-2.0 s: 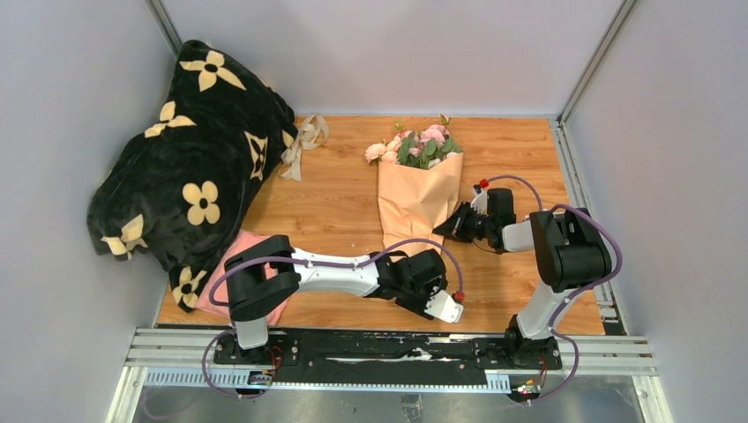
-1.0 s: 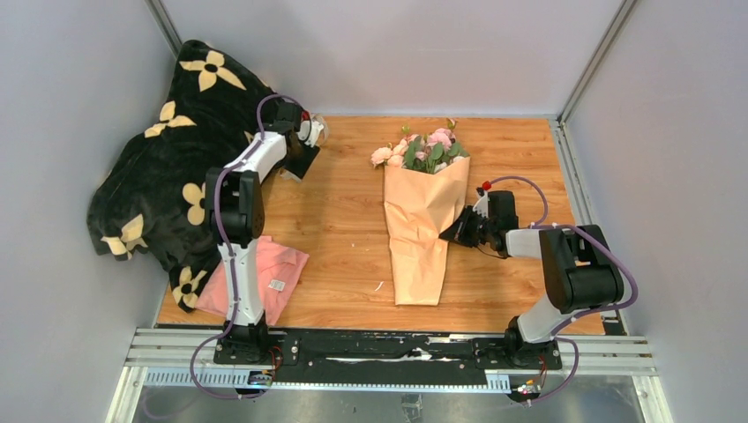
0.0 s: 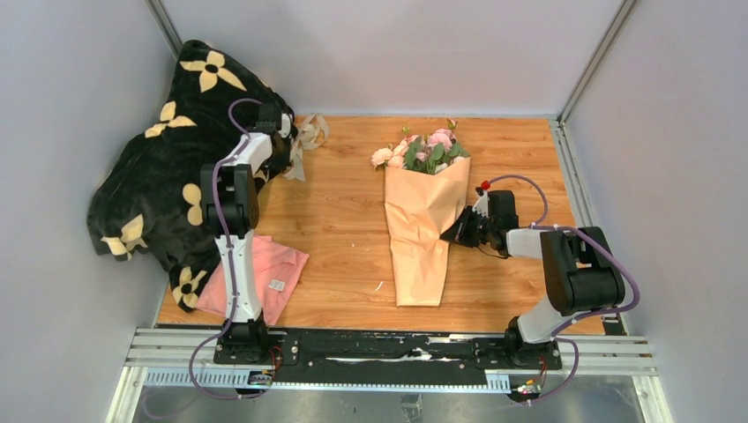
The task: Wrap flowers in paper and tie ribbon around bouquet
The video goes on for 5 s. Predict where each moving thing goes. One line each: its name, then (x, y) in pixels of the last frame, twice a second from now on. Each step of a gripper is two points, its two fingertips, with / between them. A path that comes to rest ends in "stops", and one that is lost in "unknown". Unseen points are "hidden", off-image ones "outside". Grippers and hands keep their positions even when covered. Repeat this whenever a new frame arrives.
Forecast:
paper-wrapped flower bouquet: (422, 204) (422, 204) (422, 204) (422, 204) (422, 204) (422, 204) (421, 203) (416, 200) (412, 196) (408, 192) (403, 188)
cream ribbon: (304, 143) (294, 154) (301, 198) (324, 213) (321, 225) (308, 240) (299, 250) (299, 252) (298, 253) (301, 256) (309, 262)
robot's left gripper: (283, 169)/(284, 169) (289, 165)/(289, 165) (253, 129)/(253, 129) (331, 180)/(331, 180) (148, 159)/(176, 173) (302, 165)/(318, 195) (332, 188)/(338, 210) (352, 224)/(352, 224) (359, 229)/(359, 229) (352, 290)/(352, 290) (424, 294)/(424, 294)
robot's right gripper: (442, 237)/(442, 237) (442, 237)/(442, 237) (442, 237)/(442, 237) (442, 236)/(442, 236) (442, 236)/(442, 236) (442, 236)/(442, 236) (442, 235)/(442, 235) (435, 225)/(447, 229) (425, 225)/(425, 225) (416, 213)/(416, 213) (405, 199)/(405, 199)

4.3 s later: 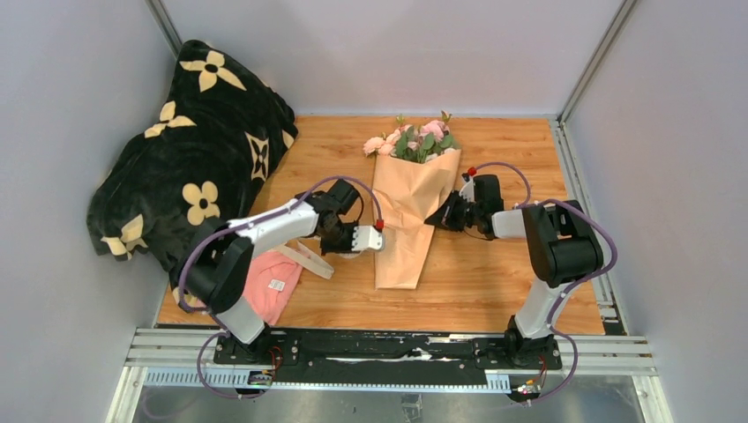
paper-wrapped flower bouquet: (410, 194) (405, 190) (401, 186) (396, 182) (397, 181) (398, 180) (399, 180) (402, 178) (402, 177) (402, 179) (410, 192)
cream ribbon: (298, 254) (306, 259) (314, 265) (321, 271) (322, 273) (323, 275) (324, 276) (324, 276) (327, 272) (346, 249) (367, 239)
robot's left gripper: (340, 253)/(340, 253) (399, 299)/(399, 299) (439, 275)/(424, 292) (422, 239)/(417, 278) (398, 221)/(407, 253) (394, 224)/(396, 240) (389, 224)/(389, 224) (383, 225)/(383, 225) (382, 222)/(382, 222) (385, 226)/(385, 226) (404, 250)/(404, 250)
robot's right gripper: (425, 221)/(425, 221) (405, 204)/(405, 204) (406, 202)/(406, 202) (405, 203)/(405, 203) (404, 202)/(404, 202) (405, 202)/(405, 202) (409, 205)/(419, 208) (437, 276)/(451, 277) (438, 298)/(454, 298) (471, 241)/(471, 241) (527, 206)/(527, 206)

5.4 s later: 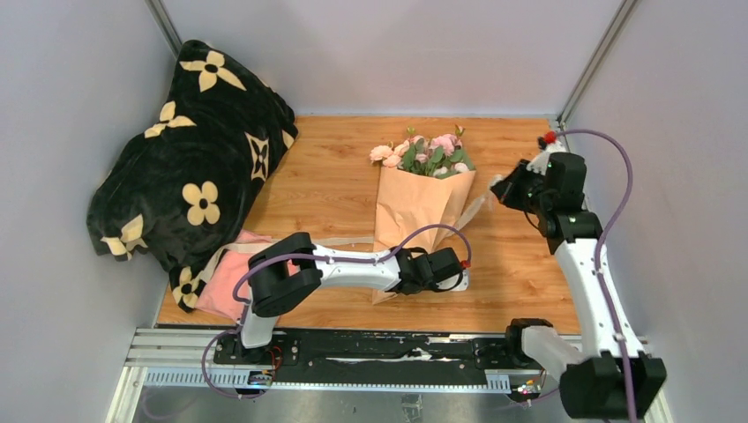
cream ribbon: (348, 241) (339, 239) (332, 237) (332, 237) (332, 237) (333, 237) (342, 236) (360, 231) (377, 254) (395, 255) (403, 249)
robot's left gripper: (410, 269)/(410, 269) (411, 267)/(411, 267) (412, 268)/(412, 276) (404, 260)/(395, 297) (211, 226)/(229, 242) (199, 252)/(211, 261) (213, 264)/(214, 264) (275, 195)/(275, 195) (390, 254)/(390, 254) (405, 243)/(405, 243) (414, 244)/(414, 244)
robot's right gripper: (492, 187)/(492, 187) (415, 208)/(415, 208) (404, 222)/(404, 222) (407, 224)/(407, 224) (407, 224)/(407, 224) (408, 224)/(408, 224) (410, 224)/(410, 224) (410, 224)/(410, 224) (421, 205)/(421, 205) (441, 174)/(441, 174) (481, 135)/(481, 135)

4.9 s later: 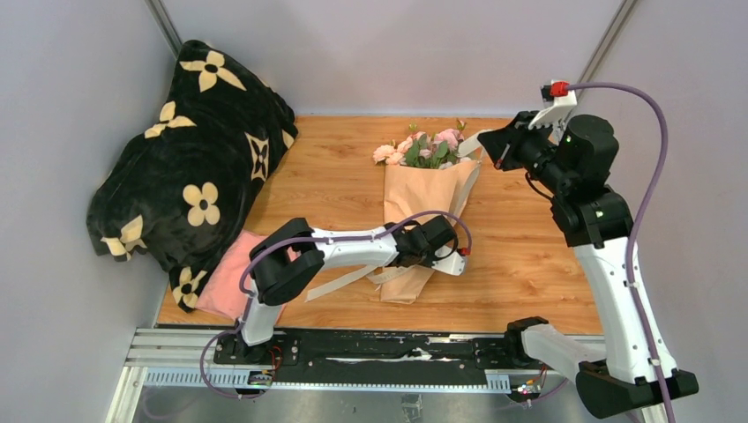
cream ribbon: (403, 251) (399, 239) (378, 244) (369, 244) (375, 239) (384, 235) (390, 232) (387, 234) stops
robot's left gripper: (414, 242)/(414, 242) (416, 256)/(416, 256) (410, 257)/(410, 257) (405, 240)/(405, 240) (406, 188)/(406, 189) (409, 163)/(410, 181) (387, 182)/(390, 201) (405, 220)/(403, 249) (404, 230)/(404, 236) (403, 221)/(403, 221) (392, 205)/(395, 226)
robot's right gripper: (480, 135)/(480, 135) (407, 138)/(407, 138) (355, 192)/(372, 183) (401, 220)/(411, 219) (399, 234)/(403, 234) (405, 231)/(408, 232) (410, 223)/(412, 224) (411, 225)/(414, 226) (412, 227)/(414, 228) stops

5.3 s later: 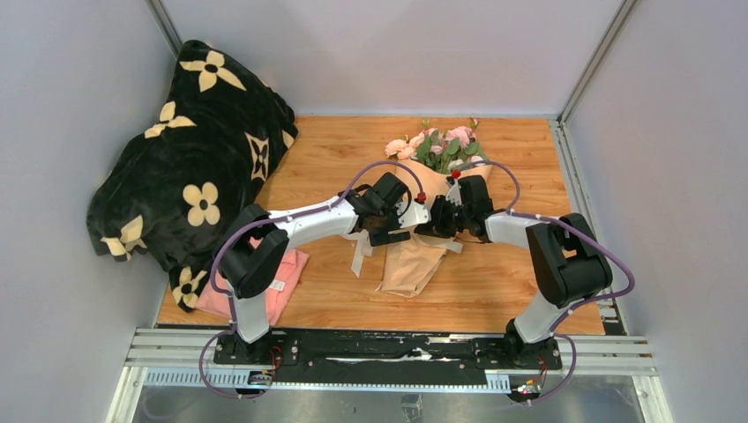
cream ribbon: (386, 240) (386, 240) (385, 237) (383, 234) (377, 235) (376, 235) (378, 236) (380, 237) (382, 238) (381, 235) (375, 226)
robot's left gripper: (379, 209)/(384, 236) (380, 217)/(383, 235) (385, 227)/(385, 227) (384, 213)/(384, 213) (367, 211)/(370, 220) (361, 199)/(368, 218) (362, 210)/(365, 215) (364, 214)/(364, 214) (376, 223)/(376, 223) (386, 214)/(386, 214) (394, 203)/(394, 203)
robot's right gripper: (415, 230)/(418, 231) (415, 230)/(417, 231) (415, 230)/(417, 231) (416, 230)/(418, 231) (415, 231)/(417, 232) (415, 231)/(417, 232) (414, 231)/(416, 231) (414, 230)/(416, 231) (414, 229)/(416, 230) (417, 203)/(419, 203) (411, 228)/(413, 227)

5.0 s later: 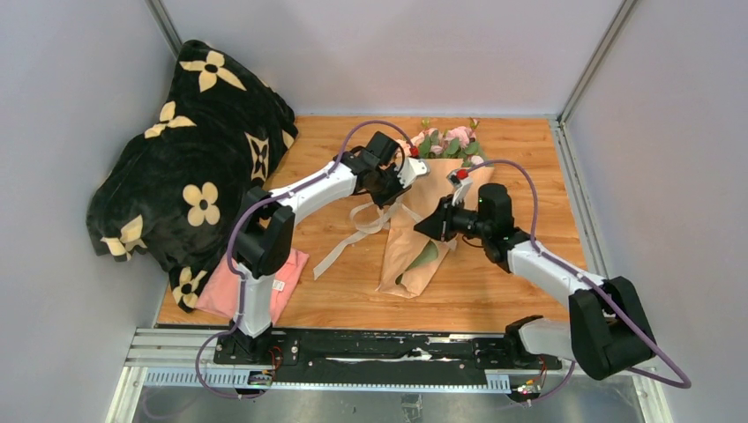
cream ribbon: (375, 227) (371, 224) (371, 224) (372, 225) (374, 225) (379, 223) (383, 221) (387, 223) stops
robot's left gripper: (394, 203)/(394, 203) (398, 199)/(398, 199) (406, 197)/(406, 197) (408, 205)/(408, 205) (410, 207)/(410, 207) (403, 201)/(403, 201) (392, 185)/(392, 185) (391, 200)/(398, 223) (361, 192)/(370, 206) (369, 207)/(369, 207) (370, 198)/(370, 198)
robot's right gripper: (414, 227)/(415, 226) (400, 229)/(402, 229) (398, 211)/(407, 211) (402, 203)/(412, 203) (398, 199)/(406, 199) (405, 204)/(405, 204) (412, 232)/(412, 232) (425, 244)/(425, 244) (427, 248)/(427, 248) (428, 251)/(428, 251) (429, 254)/(429, 254)

